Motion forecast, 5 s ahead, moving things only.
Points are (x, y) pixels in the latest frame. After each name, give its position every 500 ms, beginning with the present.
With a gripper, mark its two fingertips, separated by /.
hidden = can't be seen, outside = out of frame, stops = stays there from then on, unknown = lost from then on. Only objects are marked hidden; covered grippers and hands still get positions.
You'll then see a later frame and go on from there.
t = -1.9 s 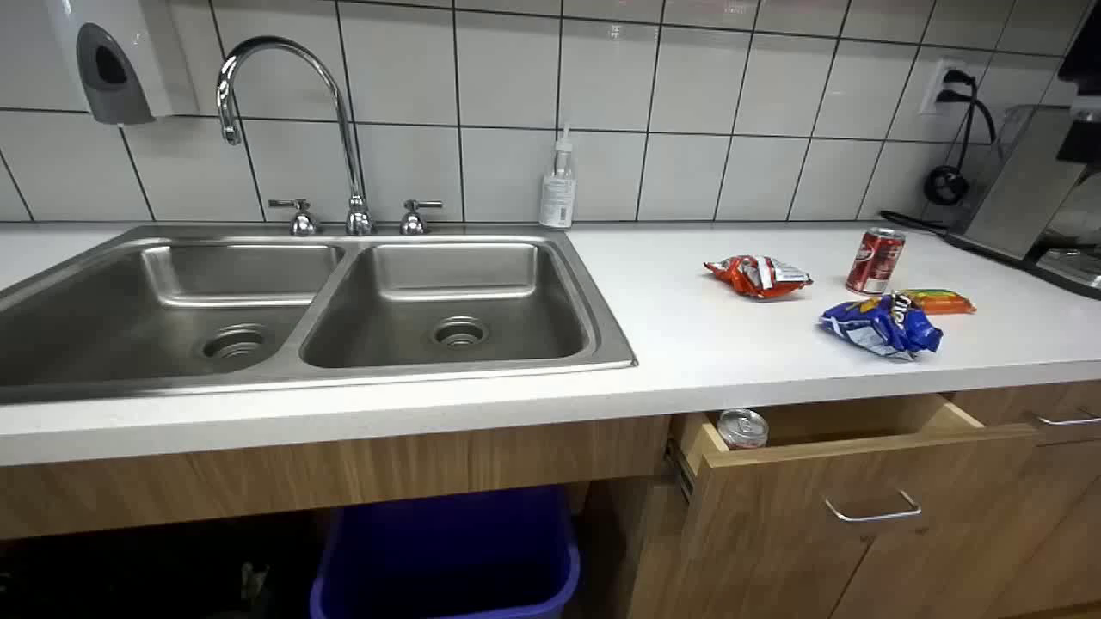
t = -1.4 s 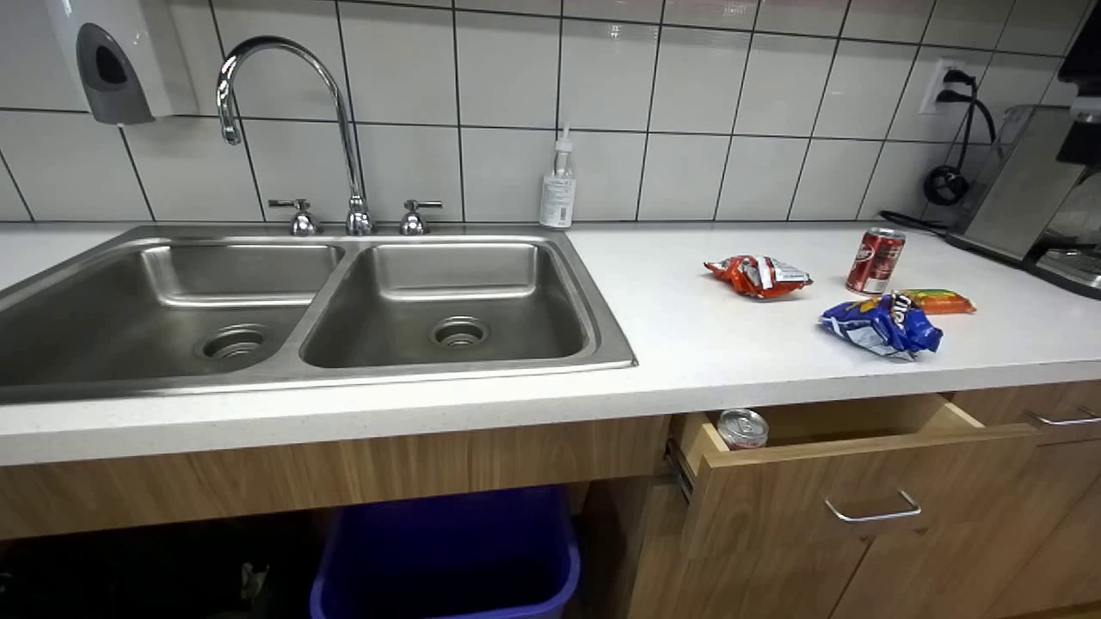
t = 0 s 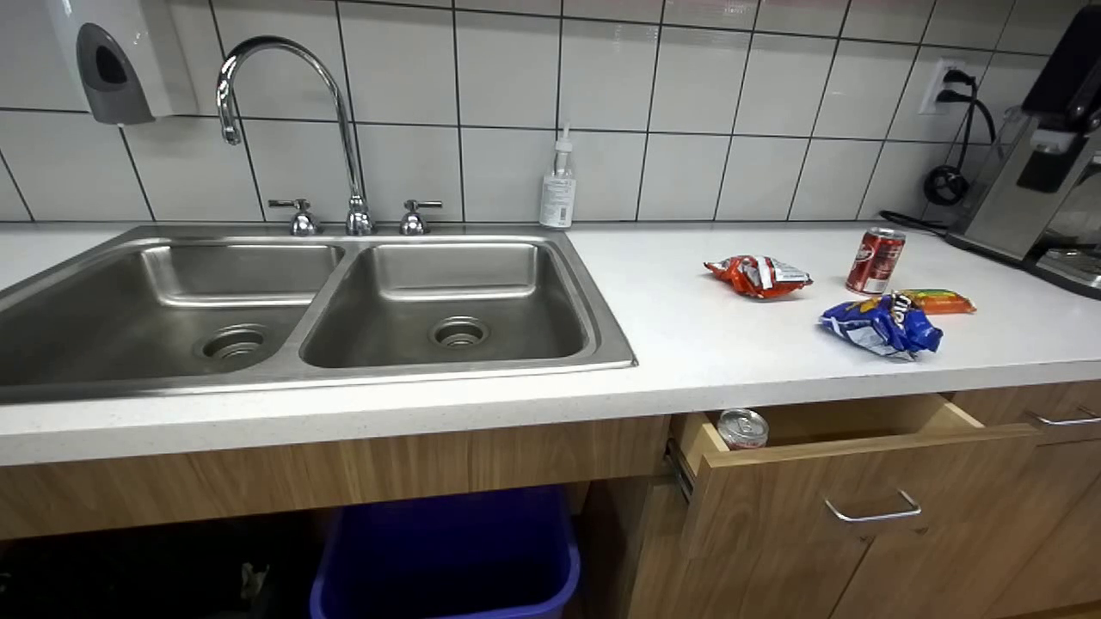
gripper: outside/(1040, 189) (1083, 211)/(1000, 214) (1057, 236)/(976, 239) (1043, 266)/(963, 270) (1035, 306)/(956, 312) (1030, 332)/(954, 344) (1016, 357)/(941, 372) (989, 379)/(914, 392) (965, 392)/(892, 407) (945, 397)/(876, 413) (927, 403)/(861, 420)

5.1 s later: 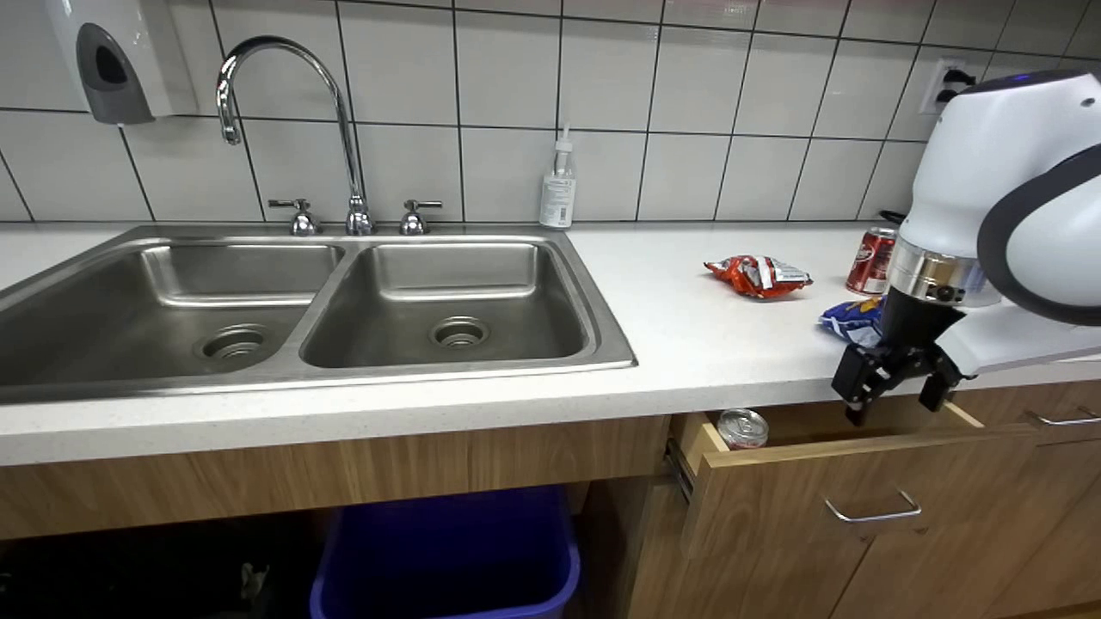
wooden drawer: (846, 466) (846, 466) (846, 466) (846, 466) (848, 467) (856, 478) (866, 489) (885, 507) (895, 514) stops
soda can with silver top: (740, 440) (740, 440) (740, 440) (740, 440) (741, 442) (750, 454) (761, 468) (783, 497) (807, 526) stops
gripper: (922, 406)/(857, 422) (905, 414)/(841, 431) (901, 421)/(838, 438) (902, 427)/(840, 443) (904, 429)/(841, 445) (915, 440)/(852, 457) (939, 460)/(873, 478) (972, 488)/(903, 508) (1009, 521)/(936, 544) (1008, 522)/(934, 544) (993, 489)/(919, 508)

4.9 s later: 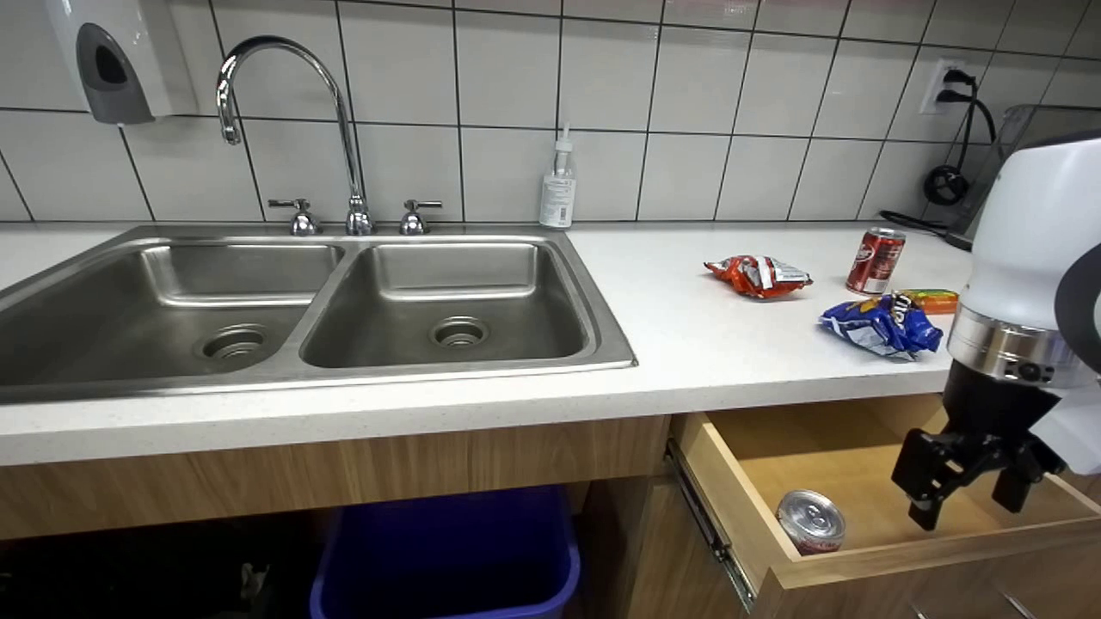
blue chip bag: (883, 325) (883, 325) (883, 325) (883, 325) (883, 325) (883, 325) (883, 325) (883, 325) (883, 325) (887, 331) (915, 361)
gripper: (998, 504)/(924, 524) (986, 437)/(911, 453) (996, 366)/(918, 375) (994, 306)/(913, 308) (960, 248)/(885, 248) (921, 236)/(851, 235) (898, 254)/(832, 251) (888, 284)/(824, 281) (886, 307)/(821, 306) (890, 318)/(825, 318) (915, 337)/(846, 336)

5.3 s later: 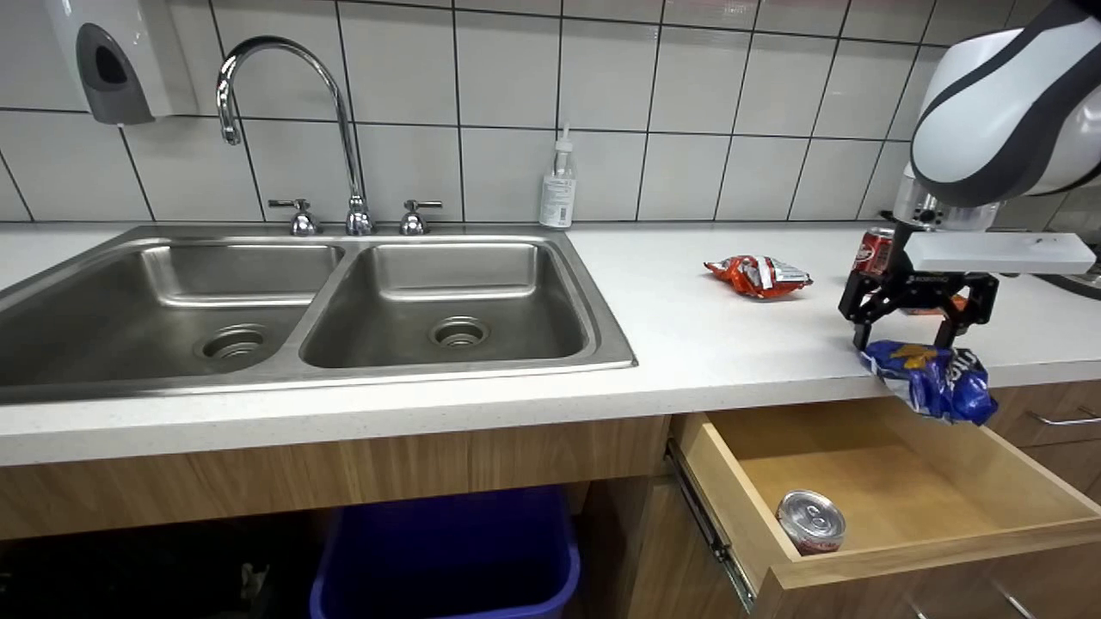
blue chip bag: (932, 380) (915, 474) stops
gripper: (936, 349)/(862, 348) (981, 367)/(900, 369) (997, 354)/(914, 357) (980, 327)/(899, 330) (943, 286)/(868, 290) (896, 257)/(828, 261) (844, 241)/(784, 245) (817, 239)/(760, 241) (813, 238)/(756, 241) (814, 237)/(757, 240) (803, 240)/(748, 243)

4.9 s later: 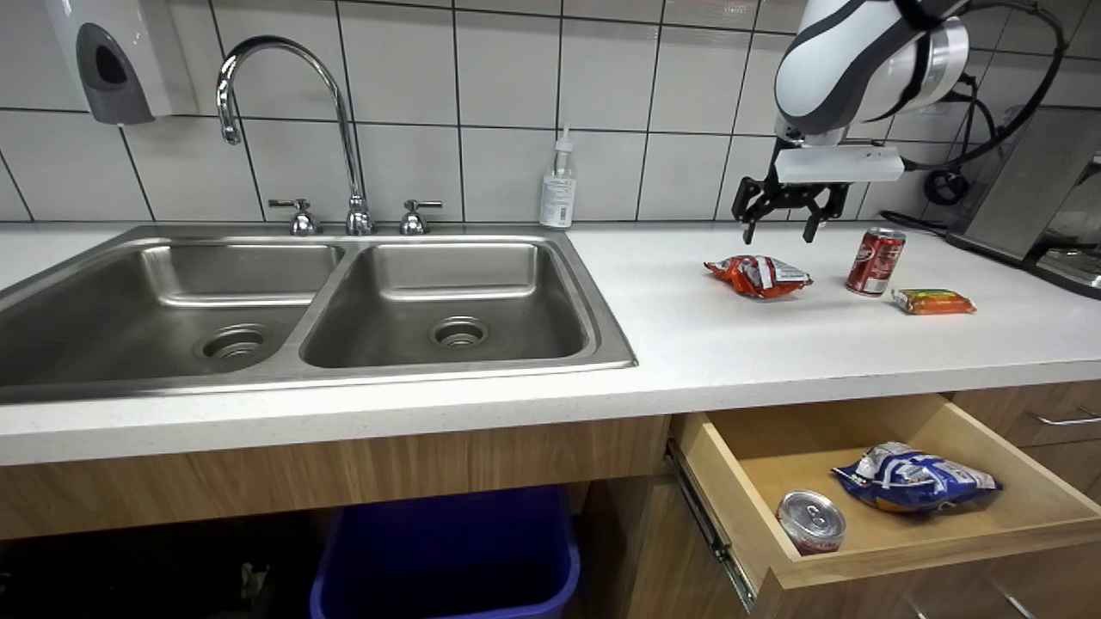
red chip bag: (759, 277) (759, 277) (759, 277) (759, 277) (766, 282) (779, 291) (793, 300) stops
gripper: (805, 239)/(750, 242) (786, 242)/(734, 245) (774, 254)/(723, 257) (773, 262)/(722, 265) (779, 275)/(728, 279) (800, 285)/(745, 290) (828, 301)/(769, 305) (850, 314)/(788, 318) (839, 284)/(777, 287) (826, 263)/(766, 266) (800, 259)/(744, 263)

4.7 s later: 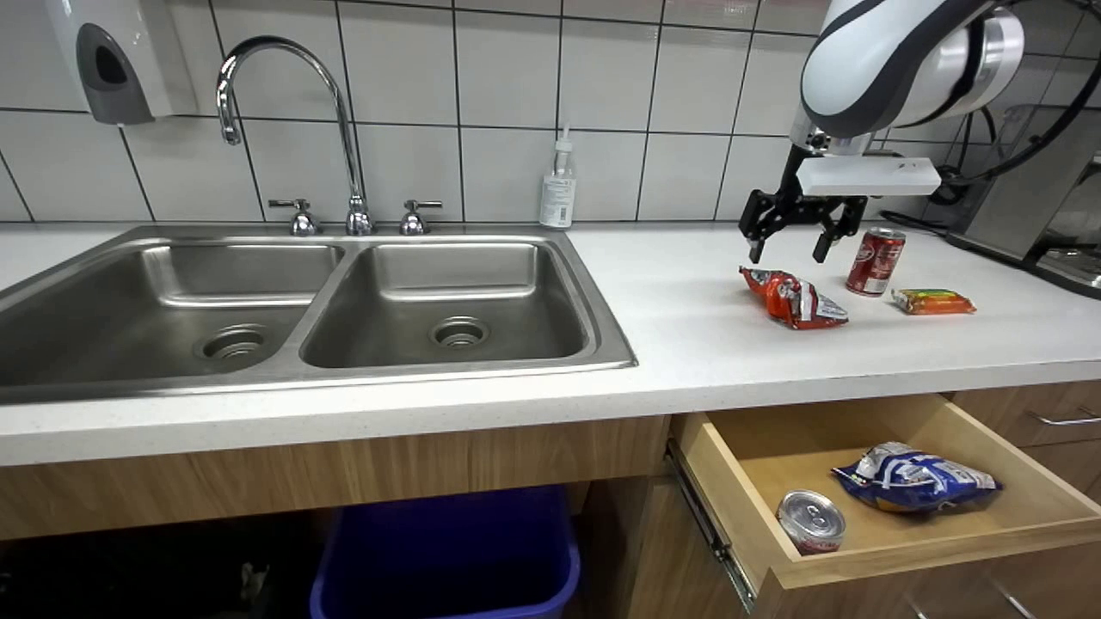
red chip bag: (793, 301) (793, 301) (793, 301) (793, 301) (794, 301) (797, 303) (809, 310) (829, 325) (853, 342) (875, 361) (872, 413)
gripper: (815, 259)/(756, 261) (787, 262)/(733, 265) (773, 271)/(722, 276) (774, 275)/(723, 280) (785, 276)/(733, 281) (794, 286)/(742, 291) (806, 293)/(752, 298) (825, 306)/(768, 311) (847, 320)/(786, 325) (868, 335)/(803, 339) (888, 361)/(816, 362)

